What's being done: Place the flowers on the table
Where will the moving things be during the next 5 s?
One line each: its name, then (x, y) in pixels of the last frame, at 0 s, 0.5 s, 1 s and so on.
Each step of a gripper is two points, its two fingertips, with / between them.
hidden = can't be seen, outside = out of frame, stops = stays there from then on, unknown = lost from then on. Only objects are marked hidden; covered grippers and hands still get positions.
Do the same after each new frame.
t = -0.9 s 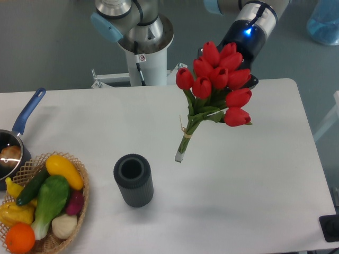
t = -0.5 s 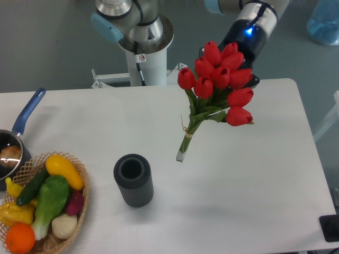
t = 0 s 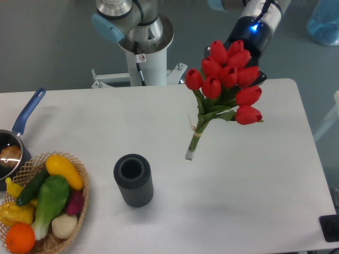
red tulip bouquet: (224, 90) (238, 108) (246, 125) (238, 145) (229, 163) (219, 174) (214, 182) (213, 186) stops
gripper: (217, 106)/(206, 100) (239, 119)/(229, 116) (251, 126)/(241, 125) (246, 141)/(237, 140) (238, 155)/(229, 153) (227, 169)/(219, 167) (220, 175)/(212, 173) (230, 178)/(209, 172) (244, 174)/(213, 168) (247, 174)/(216, 166) (244, 170)/(215, 158)

